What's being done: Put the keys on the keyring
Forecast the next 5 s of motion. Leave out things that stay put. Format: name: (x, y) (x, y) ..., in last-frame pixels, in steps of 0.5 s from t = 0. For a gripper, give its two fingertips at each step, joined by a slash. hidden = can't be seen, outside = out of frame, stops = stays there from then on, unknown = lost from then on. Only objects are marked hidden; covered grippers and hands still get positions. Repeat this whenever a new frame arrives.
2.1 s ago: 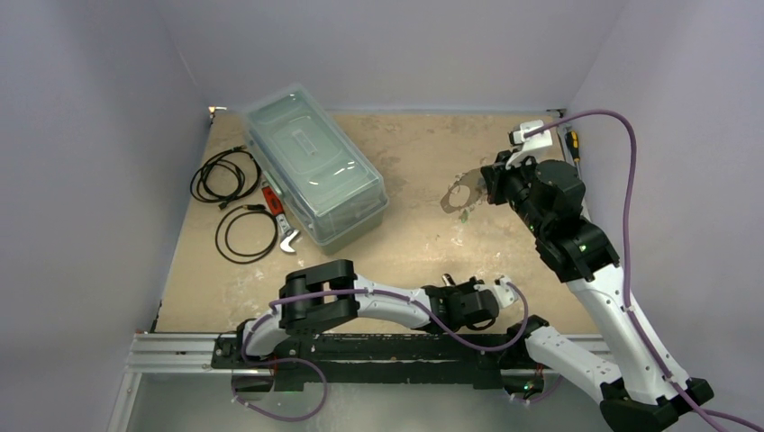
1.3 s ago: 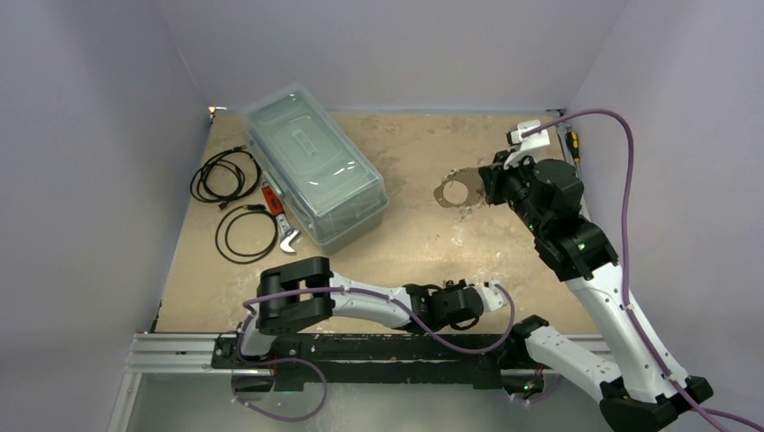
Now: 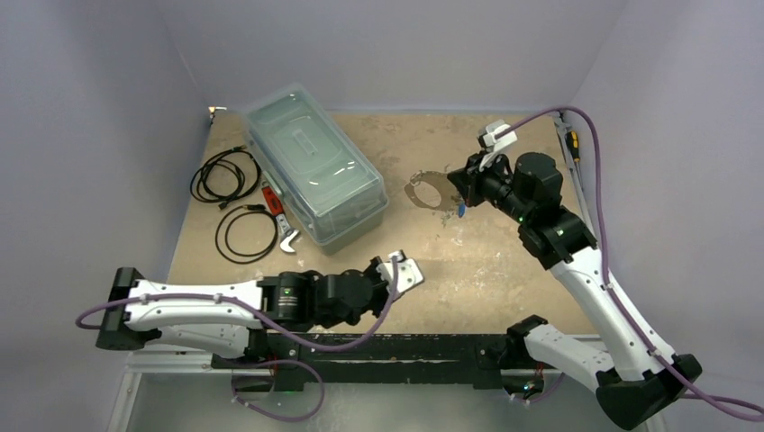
metal keyring plate with rings and tagged keys: (433, 191) (419, 208) (397, 242) (389, 268) (370, 292) (369, 287) (381, 298) (369, 302) (369, 296) (379, 293) (377, 306)
robot's left gripper: (404, 277)/(405, 279) (363, 262)/(364, 264) (354, 255)/(355, 256) (351, 257)/(351, 259) (352, 242)/(353, 244) (361, 271)/(361, 273) (365, 279)/(365, 281) stops
robot's right gripper: (450, 172)/(450, 172) (431, 185)/(431, 185) (401, 221)/(401, 221) (390, 243)/(390, 243) (380, 266)/(380, 266) (372, 277)/(372, 277) stops

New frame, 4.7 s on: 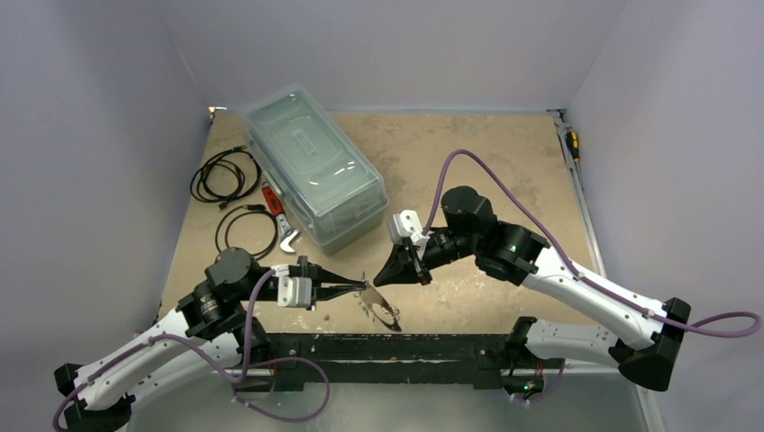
metal keyring plate with rings and tagged keys: (378, 306) (375, 306) (372, 308) (370, 304) (368, 300) (369, 297) (371, 295) (366, 290) (362, 291) (360, 297) (367, 295)
robot's left gripper: (366, 285)/(366, 287) (364, 285)/(364, 287) (362, 283)/(362, 285) (362, 284)/(362, 286) (362, 284)/(362, 286) (357, 262)/(359, 303) (353, 257)/(358, 288) (357, 264)/(359, 282) (356, 264)/(358, 277) stops
robot's right gripper: (374, 281)/(374, 281) (373, 279)/(373, 279) (370, 276)/(370, 276) (372, 277)/(372, 277) (373, 279)/(373, 279) (374, 276)/(374, 276) (373, 271)/(373, 271) (367, 267)/(367, 267) (364, 269)/(364, 269) stops

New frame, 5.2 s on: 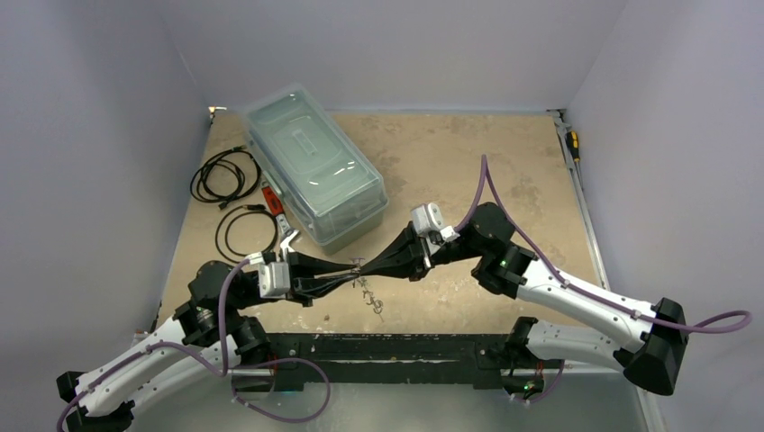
metal keyring plate with rings and tagged keys: (369, 294) (363, 297) (366, 293) (365, 291) (369, 292) (365, 292) (366, 279) (363, 283) (361, 279) (366, 286) (369, 289)
robot's left gripper: (357, 265)/(359, 272) (357, 264)/(357, 267) (360, 262)/(361, 264) (361, 265)/(362, 267) (362, 267)/(363, 269) (361, 266)/(363, 272) (354, 254)/(360, 283) (353, 256)/(358, 283) (344, 251)/(349, 273) (351, 259)/(354, 276) (355, 263)/(357, 271)
robot's right gripper: (359, 271)/(359, 271) (359, 268)/(359, 268) (358, 266)/(357, 250) (359, 265)/(359, 262) (361, 268)/(360, 263) (362, 267)/(362, 267) (363, 257)/(363, 257) (359, 248)/(359, 248) (361, 254)/(361, 254) (360, 261)/(360, 261) (357, 263)/(357, 263)

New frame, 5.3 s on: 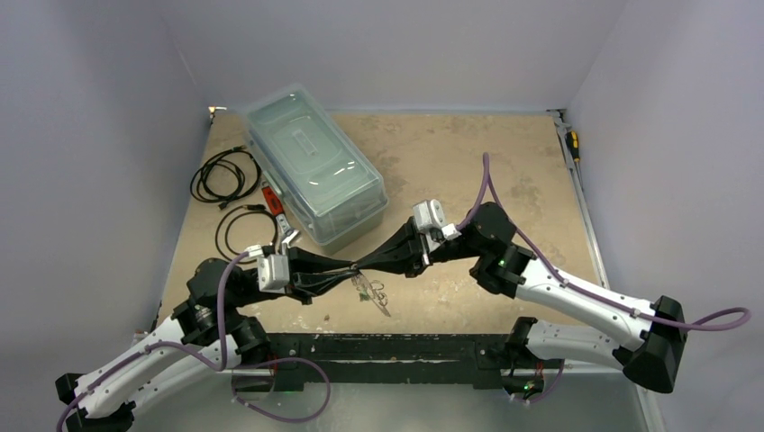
robot's left gripper: (357, 263)/(358, 269) (356, 264)/(357, 266) (356, 266)/(357, 268) (359, 266)/(360, 269) (360, 268)/(361, 270) (360, 268)/(361, 270) (361, 269)/(361, 271) (362, 268)/(362, 270) (362, 269)/(362, 271) (351, 251)/(356, 274) (345, 249)/(351, 271)
robot's right gripper: (356, 263)/(356, 263) (354, 264)/(354, 264) (361, 264)/(360, 250) (359, 258)/(358, 238) (358, 264)/(356, 245) (363, 266)/(360, 245) (357, 269)/(354, 258) (356, 268)/(355, 263) (354, 267)/(354, 267) (349, 268)/(349, 268) (347, 262)/(347, 262)

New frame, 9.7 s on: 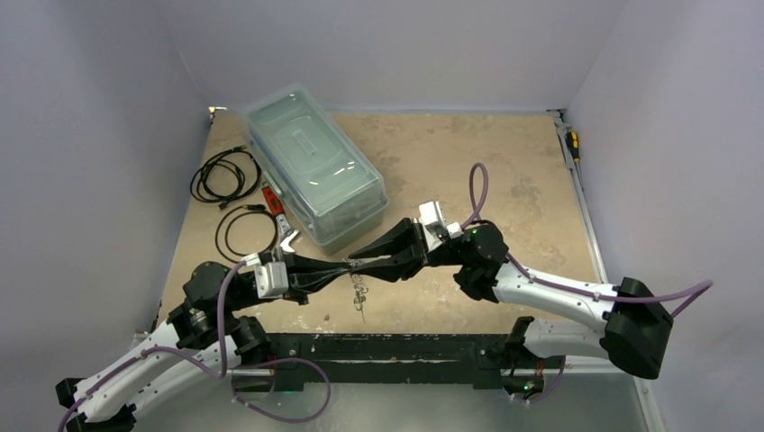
robot's right gripper: (352, 269)/(349, 257) (351, 253)/(351, 232) (351, 262)/(349, 245) (353, 263)/(352, 253) (353, 266)/(352, 259) (351, 265)/(350, 264) (351, 265)/(351, 265) (357, 262)/(357, 262) (352, 259)/(352, 258) (347, 262)/(347, 261) (346, 263)/(346, 263)

